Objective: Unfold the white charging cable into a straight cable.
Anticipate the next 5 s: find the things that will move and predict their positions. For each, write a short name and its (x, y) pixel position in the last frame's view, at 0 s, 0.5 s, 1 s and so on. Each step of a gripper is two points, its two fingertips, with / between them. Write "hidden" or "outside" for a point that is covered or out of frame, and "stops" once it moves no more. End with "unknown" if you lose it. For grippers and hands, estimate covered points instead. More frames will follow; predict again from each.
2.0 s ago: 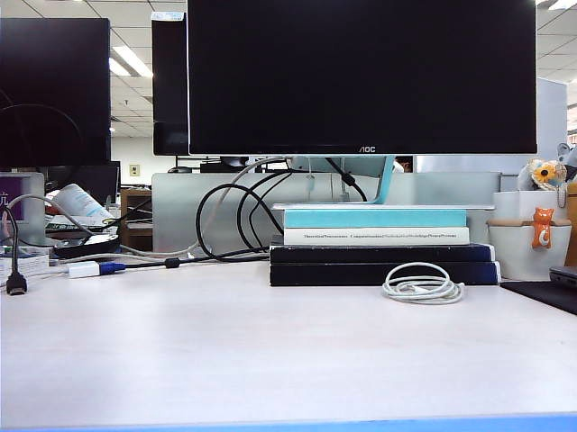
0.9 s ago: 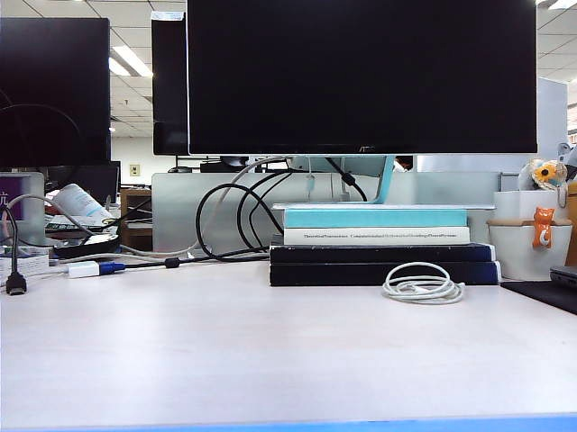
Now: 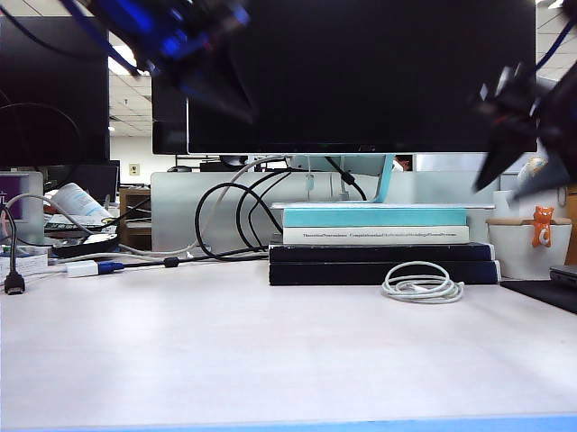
white charging cable: (423, 284) (423, 284) (422, 284) (418, 285) (413, 248) (420, 89) hidden hidden hidden hidden hidden
robot's left gripper: (258, 121)/(261, 120) (299, 141)/(329, 131) (306, 151)/(338, 139) (306, 150)/(338, 139) (297, 150)/(333, 140) (291, 51)/(331, 22) outside outside outside outside outside
robot's right gripper: (474, 189)/(507, 203) (444, 241)/(499, 267) (424, 274)/(482, 291) (434, 288)/(460, 295) (420, 223)/(424, 224) (436, 82)/(440, 84) outside outside outside outside outside

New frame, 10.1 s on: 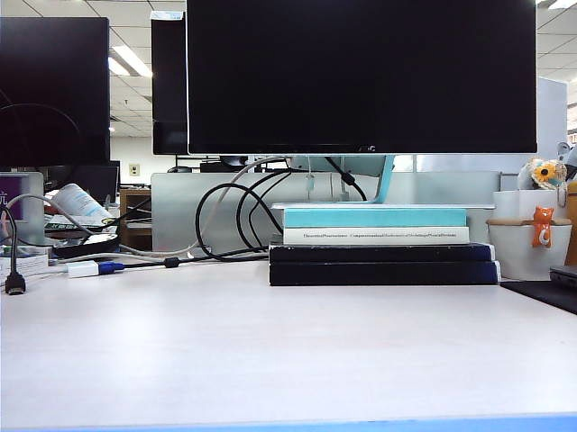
white charging cable: hidden (451, 81) (501, 114) (417, 196) (191, 205) (231, 207) (245, 207) (233, 207) (232, 207) (153, 189) (57, 182)

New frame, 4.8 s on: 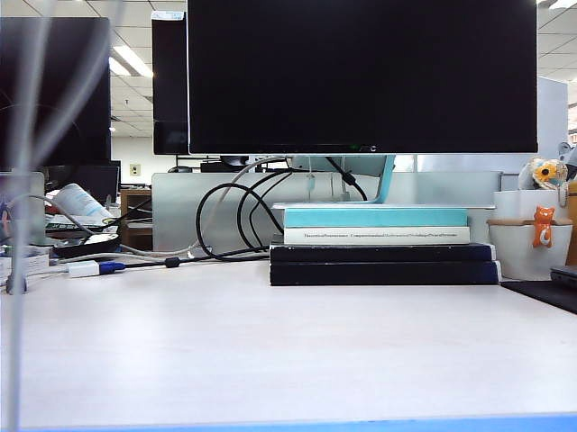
white charging cable: (36, 162) (82, 206) (186, 190) (207, 180) (207, 180) (219, 185) (232, 186) (265, 198) (275, 178) (229, 167) (206, 165)

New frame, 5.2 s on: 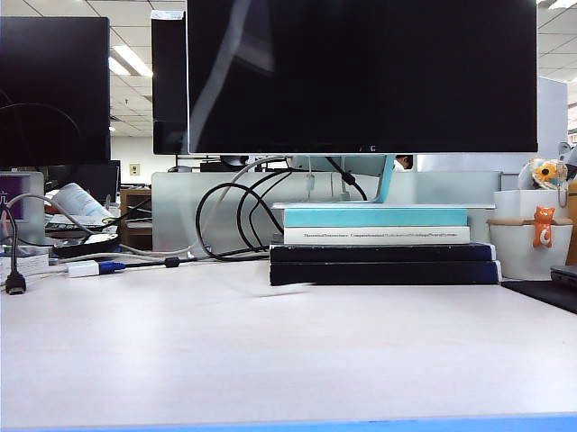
white charging cable: (218, 158) (328, 149) (406, 170) (408, 261) stops

